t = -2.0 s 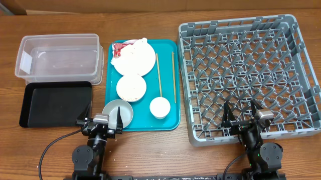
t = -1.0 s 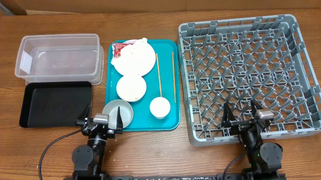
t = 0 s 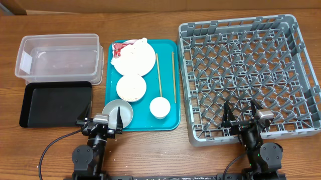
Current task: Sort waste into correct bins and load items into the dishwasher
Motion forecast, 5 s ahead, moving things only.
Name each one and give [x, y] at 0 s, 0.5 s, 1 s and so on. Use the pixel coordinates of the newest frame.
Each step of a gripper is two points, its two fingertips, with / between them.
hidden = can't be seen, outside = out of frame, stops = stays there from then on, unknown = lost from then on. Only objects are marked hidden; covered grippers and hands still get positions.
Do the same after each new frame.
crumpled white napkin: [129, 57] [129, 57] [129, 57] [129, 57] [129, 57] [129, 57] [129, 57] [129, 57] [131, 57] [130, 56] [121, 36]
robot's left gripper: [91, 104]/[118, 108] [90, 104]/[118, 107] [95, 103]/[122, 108] [84, 83]/[116, 90] [97, 46]/[126, 51] [115, 37]/[138, 45] [123, 37]/[141, 47] [125, 50]/[142, 57] [134, 56]/[135, 57] [133, 52]/[133, 52] [121, 32]/[121, 32]
robot's right gripper: [226, 103]/[251, 100] [226, 103]/[251, 100] [227, 102]/[253, 97] [238, 100]/[267, 94] [236, 78]/[267, 76] [220, 75]/[246, 75] [217, 79]/[242, 79] stops

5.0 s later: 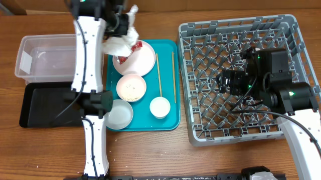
crumpled white napkin: [121, 36] [91, 57] [77, 65] stops
red wrapper: [127, 51] [127, 51] [127, 51] [127, 51] [127, 51] [127, 51] [127, 53] [129, 56] [132, 57] [134, 58] [101, 37]
robot's left gripper: [121, 32]/[121, 32] [71, 43]/[73, 42] [62, 50]/[84, 38] [106, 22]/[128, 25] [121, 37]/[139, 44] [123, 40]/[139, 47] [124, 46]/[140, 52] [126, 51]/[138, 55] [132, 53]/[139, 56] [135, 58]/[135, 58] [111, 32]/[111, 32]

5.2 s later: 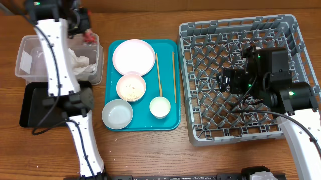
red wrapper: [88, 29] [82, 58] [82, 62] stops
white cup: [160, 107] [160, 107] [160, 107] [160, 107] [160, 107] [160, 107] [165, 88] [169, 70] [172, 61] [172, 60] [174, 57]
robot's left gripper: [84, 30]/[85, 30] [63, 54]/[86, 44] [59, 32]/[87, 24] [132, 78]/[155, 81] [144, 99]/[157, 100] [148, 105]/[156, 106] [157, 100]/[157, 100] [161, 69]/[161, 69] [166, 62]/[166, 62] stops
robot's right gripper: [217, 79]/[242, 78] [217, 78]/[242, 78] [217, 78]/[242, 78] [217, 78]/[242, 78] [217, 78]/[242, 78] [217, 78]/[242, 77] [210, 78]/[234, 77] [190, 70]/[202, 64] [180, 70]/[186, 60] [171, 72]/[175, 60] [172, 68]/[175, 59]

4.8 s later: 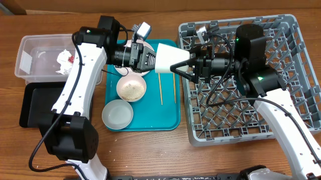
white cup: [172, 59] [182, 59] [203, 78] hidden [206, 129] stops
small pink bowl: [131, 87] [131, 87] [131, 87] [131, 87] [131, 87] [131, 87] [131, 88] [131, 89] [131, 91] [133, 78] [108, 82]
rice: [131, 91] [131, 91] [131, 91] [131, 91] [131, 91] [131, 91] [131, 92] [131, 94] [130, 95] [132, 82] [106, 86]
robot's left gripper: [168, 62]/[168, 61] [165, 65]/[167, 61] [137, 67]/[148, 65] [129, 67]/[142, 66] [127, 68]/[143, 67] [129, 70]/[142, 69] [139, 88]/[153, 90] [142, 91]/[149, 92] [145, 93]/[145, 93] [147, 77]/[147, 77] [113, 78]/[113, 78]
robot's right gripper: [172, 69]/[175, 59] [185, 62]/[189, 57] [205, 93]/[218, 96] [208, 118]/[225, 120] [202, 122]/[221, 124] [200, 116]/[223, 119] [216, 83]/[240, 88] stops

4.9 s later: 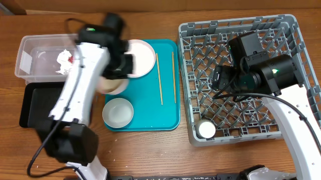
small pink bowl: [112, 80] [89, 93] [77, 98] [71, 93] [72, 92] [74, 92] [100, 83] [133, 69] [147, 82] [144, 88] [148, 91]
rice: [111, 83] [85, 96] [71, 111] [70, 113] [71, 112] [71, 112] stops
robot's left gripper: [125, 77]/[125, 77] [93, 85]/[93, 85] [76, 94]/[76, 94] [65, 89]/[65, 89] [61, 85]/[61, 85] [62, 86]/[62, 86] [93, 79]/[93, 79] [139, 58]/[139, 58] [161, 81]/[161, 81] [155, 87]/[156, 88] [148, 85]/[148, 85]
robot's right gripper: [216, 83]/[240, 87] [215, 80]/[239, 84] [215, 81]/[239, 85] [215, 82]/[240, 85] [215, 82]/[240, 85] [215, 82]/[240, 86] [215, 80]/[239, 84] [215, 80]/[239, 84] [215, 80]/[239, 84] [215, 80]/[239, 83] [207, 73]/[231, 76]

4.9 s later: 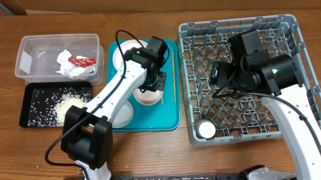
small pink bowl: [148, 91] [148, 91] [148, 91] [148, 91] [148, 91] [150, 92] [178, 49] [204, 20] [219, 21] [208, 29] [199, 35]
robot's left gripper: [153, 87]/[153, 87] [108, 59]/[118, 56] [105, 59]/[116, 56] [104, 60]/[117, 56] [99, 59]/[122, 53] stops
robot's right gripper: [212, 77]/[236, 81] [170, 73]/[191, 74] [158, 89]/[173, 88] [157, 90]/[165, 89] [160, 90]/[165, 89] [166, 90]/[166, 90] [199, 43]/[199, 43] [226, 19]/[226, 19] [224, 23]/[224, 23] [211, 30]/[211, 30] [192, 36]/[197, 34]

